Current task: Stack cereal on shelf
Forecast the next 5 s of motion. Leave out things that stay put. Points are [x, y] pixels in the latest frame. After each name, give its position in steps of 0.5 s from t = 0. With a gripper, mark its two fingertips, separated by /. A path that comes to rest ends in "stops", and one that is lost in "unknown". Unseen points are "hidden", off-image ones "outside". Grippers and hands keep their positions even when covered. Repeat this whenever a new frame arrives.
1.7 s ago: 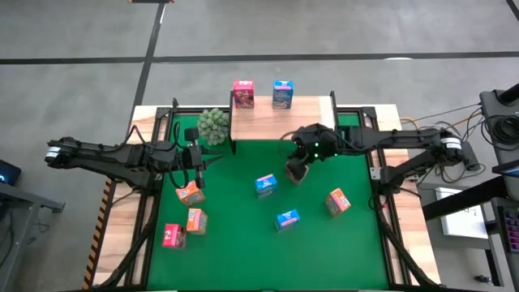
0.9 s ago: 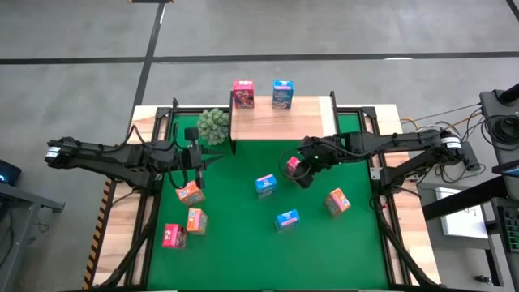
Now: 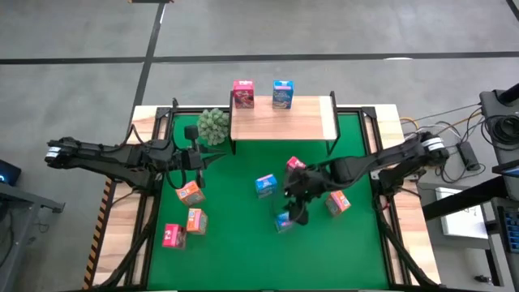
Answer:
blue cereal box: [287, 221] hidden hidden hidden hidden [285, 221] [278, 184] [282, 126] [280, 114] stops
robot's right gripper: [282, 210]/[283, 200] [278, 227]/[277, 219] [289, 228]/[288, 211] [292, 227]/[290, 209] [290, 224]/[289, 213] [291, 223]/[290, 214] [287, 184]/[287, 175] [288, 119]/[290, 112] [286, 114]/[287, 107] [283, 114]/[285, 105] [282, 114]/[285, 103]

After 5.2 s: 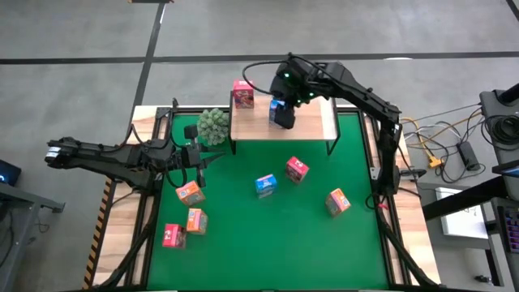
robot's right gripper: [274, 111]/[277, 101] [267, 105]/[267, 104] [269, 107]/[269, 107] [271, 108]/[271, 107] [272, 111]/[272, 111] [278, 129]/[278, 129] [281, 127]/[281, 127] [282, 123]/[282, 123] [283, 121]/[284, 120] [278, 121]/[278, 121] [278, 117]/[278, 117]

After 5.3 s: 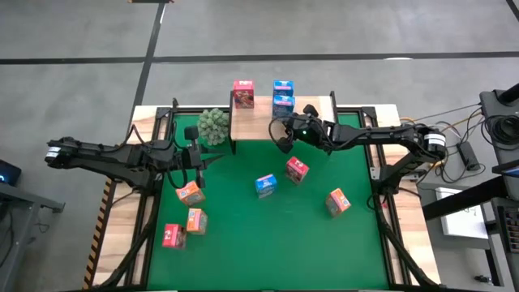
robot's left gripper: [225, 152]/[225, 153] [225, 152]/[225, 153] [225, 152]/[225, 153] [225, 152]/[225, 153] [225, 151]/[225, 152] [236, 163]/[236, 164] [244, 164]/[244, 165] [257, 148]/[257, 149] [265, 130]/[265, 130] [281, 125]/[281, 125] [277, 117]/[277, 117]
robot's right gripper: [282, 122]/[283, 122] [284, 121]/[284, 120] [282, 118]/[282, 118] [279, 120]/[279, 120] [277, 148]/[277, 148] [283, 161]/[283, 161] [289, 154]/[289, 154] [295, 132]/[295, 132] [294, 125]/[294, 125] stops

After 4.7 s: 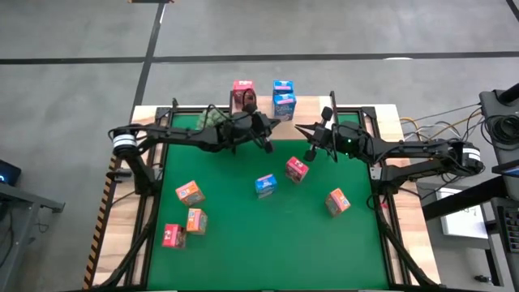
robot's left gripper: [280, 121]/[280, 121] [277, 116]/[277, 116] [276, 114]/[276, 114] [276, 114]/[276, 114] [276, 113]/[276, 113] [276, 113]/[276, 113] [276, 113]/[276, 113] [277, 118]/[277, 118] [268, 145]/[268, 145] [243, 167]/[243, 167] [242, 165]/[242, 165]
robot's right gripper: [295, 125]/[295, 125] [295, 125]/[295, 125] [295, 125]/[295, 125] [295, 125]/[295, 125] [295, 125]/[295, 125] [295, 125]/[295, 125] [295, 125]/[295, 125] [295, 125]/[295, 125] [288, 141]/[288, 140] [289, 183]/[289, 183] [340, 190]/[340, 190]

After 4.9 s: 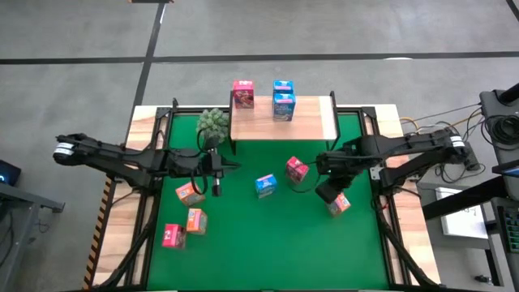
orange cereal box: [337, 202] [337, 202] [337, 202] [337, 202] [336, 201] [309, 186] [306, 136] [310, 109] [312, 102] stops
robot's right gripper: [330, 192]/[330, 192] [339, 197]/[345, 192] [335, 208]/[347, 199] [336, 208]/[344, 201] [335, 207]/[341, 202] [316, 195]/[321, 189] [316, 139]/[321, 132] [319, 106]/[321, 98] [316, 107]/[317, 99] [315, 107]/[317, 96] [311, 101]/[314, 91]

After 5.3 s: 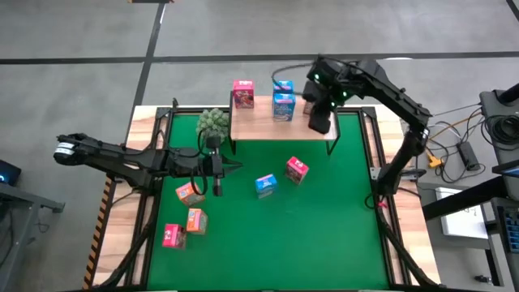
robot's right gripper: [310, 116]/[311, 113] [327, 116]/[327, 116] [328, 97]/[328, 97] [326, 97]/[326, 97] [322, 116]/[322, 115] [305, 111]/[305, 111] [309, 108]/[310, 108] [315, 108]/[316, 108] [306, 110]/[306, 110] [309, 111]/[310, 110] [312, 108]/[312, 108]

